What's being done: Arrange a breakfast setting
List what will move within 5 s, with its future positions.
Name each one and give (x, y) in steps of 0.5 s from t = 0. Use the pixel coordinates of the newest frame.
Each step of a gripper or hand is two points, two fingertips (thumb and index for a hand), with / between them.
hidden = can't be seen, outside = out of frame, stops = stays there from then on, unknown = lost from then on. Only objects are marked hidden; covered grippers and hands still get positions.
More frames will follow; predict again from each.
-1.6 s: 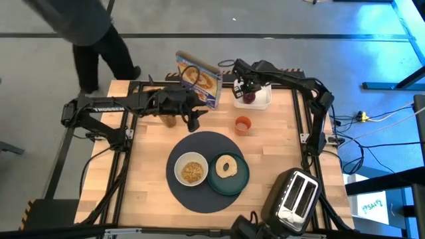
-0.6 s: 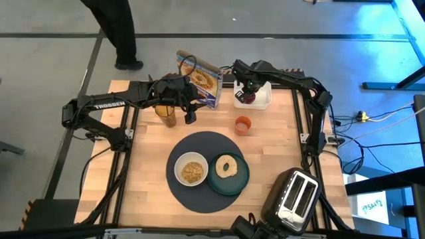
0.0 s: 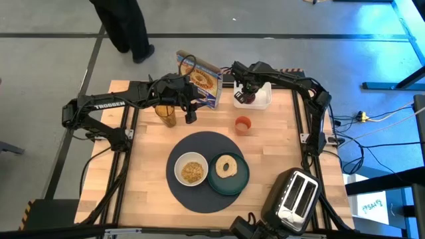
human hand: outside outside outside outside (269, 224)/(282, 218) outside outside outside outside outside (224, 236)/(231, 228)
robot's left gripper: (206, 98)/(207, 104) (205, 98)/(207, 104) (205, 98)/(207, 104) (205, 97)/(206, 103) (205, 97)/(206, 103) (201, 92)/(202, 98) (217, 94)/(218, 100) (250, 99)/(250, 105) (257, 89)/(260, 93) (253, 90)/(255, 93) (249, 91)/(251, 94)
robot's right gripper: (249, 93)/(251, 91) (250, 93)/(252, 91) (250, 93)/(252, 92) (251, 94)/(253, 93) (246, 87)/(246, 85) (246, 87)/(247, 85) (252, 85)/(254, 84) (265, 79)/(267, 78) (268, 78)/(270, 77) (273, 75)/(275, 74) (280, 70)/(282, 69)

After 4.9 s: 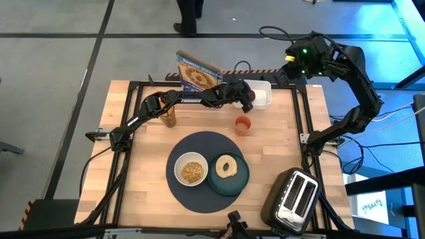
dark red apple: (249, 96) (249, 96) (249, 96) (249, 96) (250, 94) (255, 98) (250, 136) (237, 155) (234, 163) (232, 171) (229, 179)
robot's left gripper: (250, 91)/(252, 94) (250, 91)/(252, 94) (251, 90)/(253, 93) (251, 92)/(252, 93) (254, 88)/(254, 88) (259, 88)/(259, 88) (255, 131)/(255, 131) (242, 150)/(242, 151) (233, 171)/(233, 172) (234, 180)/(234, 180) (235, 173)/(233, 178)
robot's right gripper: (280, 70)/(282, 68) (279, 69)/(281, 68) (278, 69)/(280, 68) (278, 70)/(280, 69) (278, 70)/(280, 68) (280, 66)/(282, 65) (280, 65)/(282, 64) (275, 77)/(277, 76) (267, 92)/(270, 91) (263, 109)/(265, 109) (260, 110)/(262, 110)

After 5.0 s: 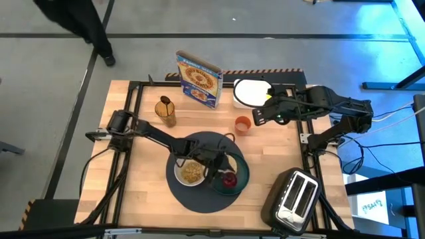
small orange cup: (243, 125) (243, 125) (243, 125) (243, 125) (243, 125) (243, 125) (236, 125) (217, 136) (214, 140) stops
robot's left gripper: (235, 173)/(233, 178) (217, 133)/(217, 142) (180, 98)/(184, 105) (168, 90)/(172, 96) (175, 87)/(178, 94) (185, 94)/(187, 102) (173, 95)/(176, 102) (165, 91)/(170, 98) (165, 87)/(170, 94) (164, 87)/(169, 94) (163, 93)/(165, 99)
robot's right gripper: (260, 110)/(262, 110) (264, 102)/(266, 101) (259, 90)/(261, 89) (251, 85)/(258, 81) (246, 113)/(251, 111) (246, 121)/(251, 118) (246, 121)/(247, 121) (220, 131)/(220, 131) (219, 137)/(220, 136) (216, 135)/(222, 128) (218, 125)/(224, 118)

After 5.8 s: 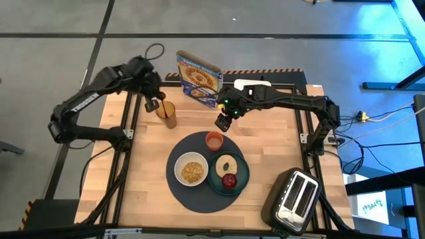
metal spoon with dark handle: (163, 103) (168, 124) (172, 145) (175, 161) (170, 157) (166, 153) (164, 158) (174, 164) (179, 162) stops
white bowl of cereal: (191, 169) (191, 169) (190, 170) (189, 171) (189, 173) (188, 176) (188, 178) (191, 180) stops
robot's left gripper: (161, 95)/(161, 95) (148, 81)/(148, 81) (162, 120)/(162, 120) (172, 147)/(172, 147) (177, 139)/(177, 139) (174, 130)/(174, 130) (159, 140)/(159, 140) (174, 151)/(174, 151) (176, 149)/(177, 150) (176, 131)/(177, 135) (161, 114)/(161, 114)
robot's right gripper: (218, 121)/(224, 114) (215, 120)/(220, 113) (215, 115)/(220, 107) (220, 108)/(226, 101) (221, 106)/(226, 99) (221, 106)/(226, 99) (221, 107)/(226, 100) (223, 111)/(229, 104) (224, 111)/(229, 104) (228, 101)/(232, 94) (245, 103)/(245, 103)

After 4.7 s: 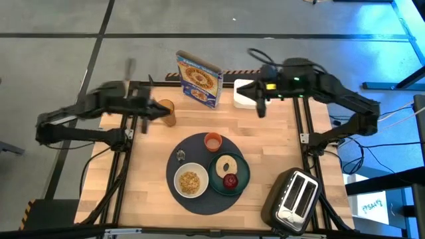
robot's left gripper: (173, 113)/(173, 115) (161, 117)/(161, 117) (165, 124)/(165, 124) (158, 123)/(158, 123) (163, 129)/(163, 129) (166, 132)/(166, 132) (167, 139)/(167, 139) stops
robot's right gripper: (236, 92)/(236, 91) (253, 113)/(253, 113) (260, 133)/(260, 133) (268, 135)/(268, 135) (267, 139)/(267, 139) (267, 141)/(267, 141) (265, 143)/(265, 143) stops

